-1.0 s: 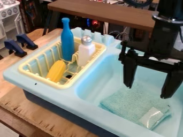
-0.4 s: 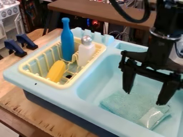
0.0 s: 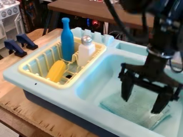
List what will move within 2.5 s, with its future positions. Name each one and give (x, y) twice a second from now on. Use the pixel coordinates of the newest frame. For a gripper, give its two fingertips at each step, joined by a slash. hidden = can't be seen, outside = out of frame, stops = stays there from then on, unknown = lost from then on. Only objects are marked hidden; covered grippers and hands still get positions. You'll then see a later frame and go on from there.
teal cloth: (136, 106) (131, 103) (126, 100) (124, 98) (123, 98) (124, 96)
black robot gripper: (126, 101)/(154, 113) (116, 98)/(142, 107) (107, 94)/(130, 101) (102, 91)/(124, 97) (97, 89)/(120, 96) (94, 75)/(118, 83)

